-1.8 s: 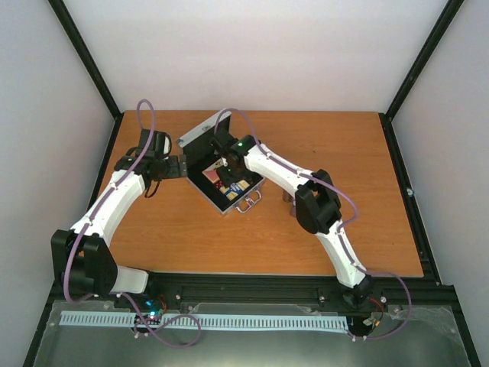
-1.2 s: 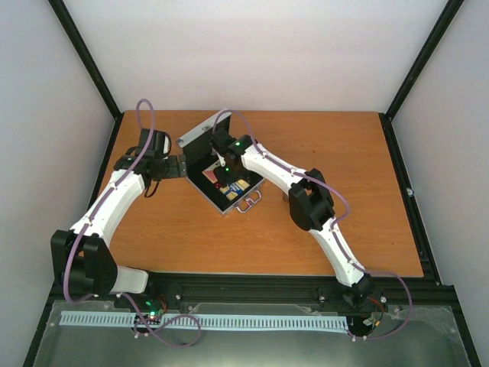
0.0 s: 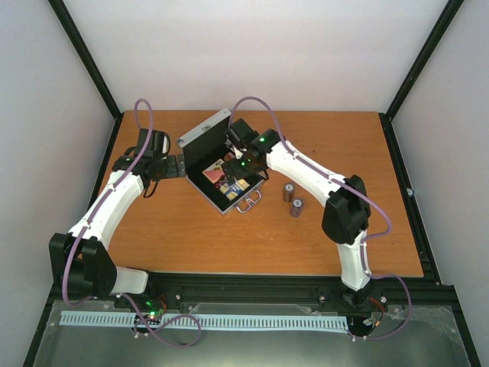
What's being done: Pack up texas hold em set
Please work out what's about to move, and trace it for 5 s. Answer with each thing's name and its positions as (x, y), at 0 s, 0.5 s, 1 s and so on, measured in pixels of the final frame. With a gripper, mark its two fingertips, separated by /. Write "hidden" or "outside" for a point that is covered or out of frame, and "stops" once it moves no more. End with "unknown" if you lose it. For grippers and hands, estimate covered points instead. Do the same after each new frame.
brown poker chip stack: (288, 193) (288, 193) (288, 193) (288, 193) (287, 193) (268, 185) (228, 168) (204, 167) (196, 175) (198, 178) (200, 180)
robot's right gripper: (229, 177)/(255, 166) (261, 193)/(286, 184) (270, 194)/(295, 185) (281, 192)/(298, 186) (285, 193)/(292, 191) (273, 184)/(282, 182) (212, 171)/(221, 170) (202, 165)/(210, 165) (194, 174)/(203, 173) (195, 176)/(205, 175) (195, 180)/(209, 177)

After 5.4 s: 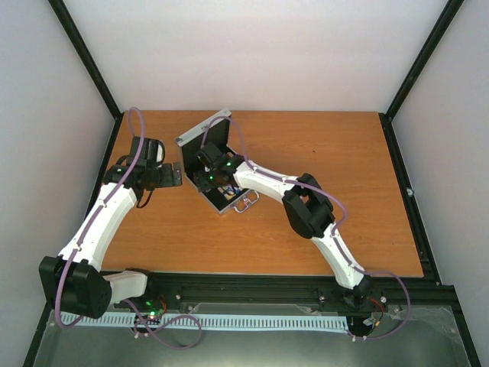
purple poker chip stack: hidden (296, 208) hidden hidden (296, 208) (296, 208) (296, 208) (290, 206) (260, 187) (220, 185) (212, 187)
robot's right gripper: (197, 184)/(214, 179) (193, 197)/(217, 192) (184, 194)/(207, 190) (186, 195)/(209, 191) (214, 189)/(241, 184) (285, 205)/(314, 204) (290, 205)/(305, 204) (289, 205)/(300, 204) (257, 181)/(267, 182) (221, 183)/(230, 181) (212, 185)/(222, 182)

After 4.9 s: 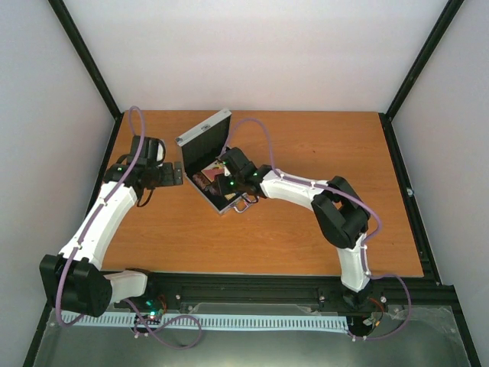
aluminium poker case: (218, 164) (217, 163) (216, 163) (216, 163) (216, 163) (216, 163) (216, 163) (216, 163) (218, 166) (222, 173) (222, 177)
purple poker chip stack: (212, 187) (211, 190) (211, 195) (213, 196) (213, 196) (213, 196) (213, 196) (213, 196) (213, 196) (213, 196) hidden
robot's left gripper: (150, 175)/(179, 172) (149, 174)/(179, 172) (150, 174)/(179, 172) (150, 175)/(180, 173) (151, 174)/(180, 172) (147, 134)/(177, 127) (162, 110)/(186, 99) (178, 115)/(199, 103) (184, 129)/(203, 116) (189, 142)/(206, 128) (197, 143)/(213, 130)
robot's right gripper: (214, 185)/(223, 183) (207, 185)/(216, 182) (204, 191)/(214, 187) (205, 198)/(225, 191) (214, 185)/(241, 176) (251, 184)/(278, 181) (258, 188)/(284, 187) (266, 193)/(291, 192) (268, 196)/(294, 196) (269, 197)/(295, 196) (256, 199)/(278, 198)

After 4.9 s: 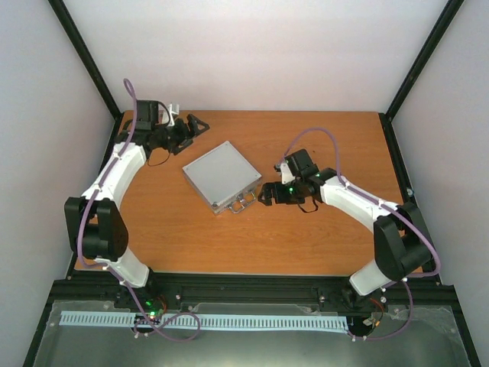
robot's left gripper: (193, 141)/(209, 127) (211, 161)/(227, 149) (212, 171)/(228, 159) (211, 175)/(228, 164) stops
robot's right gripper: (259, 198)/(282, 198) (244, 203)/(261, 202) (233, 207)/(249, 204) (230, 208)/(248, 203) (227, 207)/(245, 200) (228, 206)/(243, 203) (230, 202)/(240, 203) (235, 198)/(238, 204) (241, 195)/(240, 203) (255, 179)/(252, 188) (265, 154)/(286, 152)

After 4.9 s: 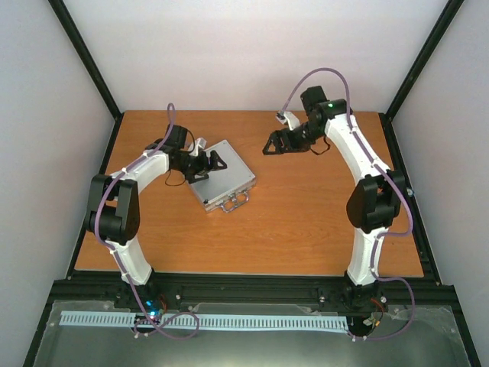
robot's right gripper: (263, 154)/(282, 152) (247, 203)/(269, 194) (230, 204)/(247, 195) (223, 206)/(238, 197) (223, 210)/(238, 201) (222, 210)/(236, 202) (225, 207)/(236, 202) (227, 203)/(236, 202) (227, 201)/(232, 203) (231, 207)/(240, 206) (229, 201)/(241, 198)

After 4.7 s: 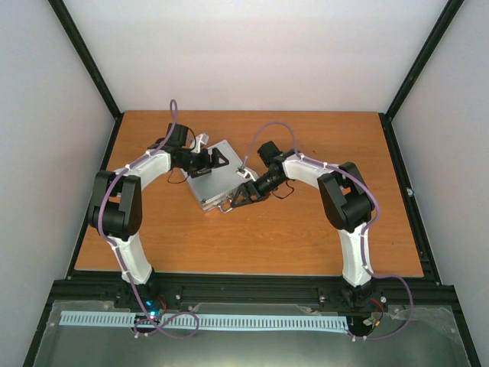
robot's right gripper: (232, 206)/(243, 203) (225, 202)/(238, 198) (222, 209)/(236, 203) (220, 209)/(235, 204) (220, 210)/(237, 199) (218, 209)/(232, 201) (219, 219)/(223, 222) (226, 208)/(237, 207) (219, 206)/(237, 194) (217, 211)/(235, 198) (213, 211)/(231, 198)

